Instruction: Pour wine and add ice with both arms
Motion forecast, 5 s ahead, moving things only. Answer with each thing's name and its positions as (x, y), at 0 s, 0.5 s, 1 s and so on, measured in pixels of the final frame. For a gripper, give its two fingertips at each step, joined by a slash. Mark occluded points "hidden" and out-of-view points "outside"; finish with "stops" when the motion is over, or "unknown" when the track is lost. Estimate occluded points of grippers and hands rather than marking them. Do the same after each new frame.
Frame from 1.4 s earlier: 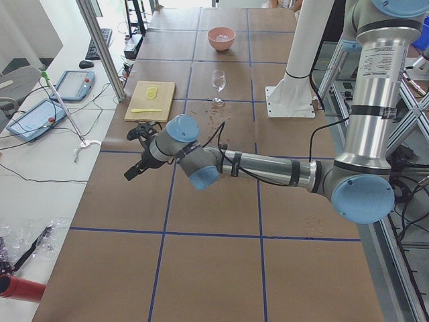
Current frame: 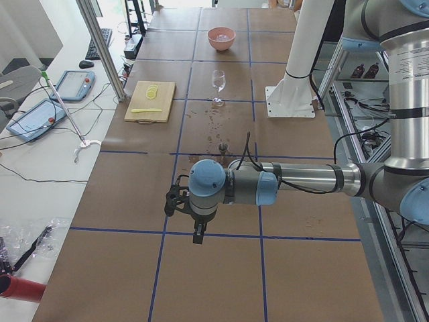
clear ice cube: (223, 38) (223, 38) (223, 38) (223, 38) (223, 38) (221, 36) (216, 34) (212, 33) (214, 42) (219, 58) (222, 71)
robot's left gripper: (199, 237)/(204, 212) (196, 234)/(202, 209) (194, 232)/(201, 207) (193, 232)/(200, 207) (192, 232)/(200, 207) (192, 232)/(200, 207) (192, 232)/(200, 207) (194, 235)/(202, 210) (196, 233)/(203, 209) (193, 230)/(200, 206) (192, 230)/(200, 206)
robot's right gripper: (216, 6)/(215, 1) (218, 23)/(217, 18) (223, 33)/(222, 27) (224, 40)/(223, 35) (223, 41)/(223, 37) (221, 38)/(221, 36) (215, 31)/(215, 30) (211, 32)/(211, 30) (215, 44)/(215, 42) (221, 63)/(221, 61) (223, 73)/(223, 70)

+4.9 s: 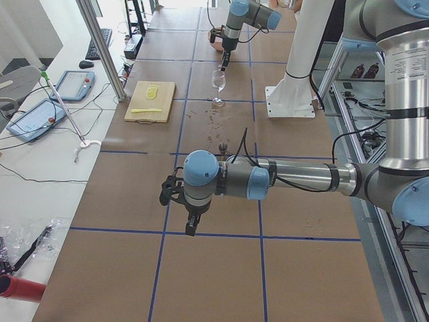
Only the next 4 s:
clear ice cube: (223, 70) (221, 76) (219, 81) stops
robot's left gripper: (192, 230)/(200, 206) (193, 230)/(200, 206) (193, 231)/(200, 207) (193, 232)/(201, 208) (194, 233)/(202, 208) (196, 234)/(203, 209) (199, 236)/(205, 211) (204, 241)/(210, 216) (205, 242)/(211, 217)
robot's right gripper: (223, 72)/(223, 70) (222, 75)/(223, 72) (222, 75)/(223, 67) (212, 58)/(212, 48) (203, 33)/(200, 24) (207, 13)/(203, 6) (219, 4)/outside (225, 2)/outside (227, 3)/outside

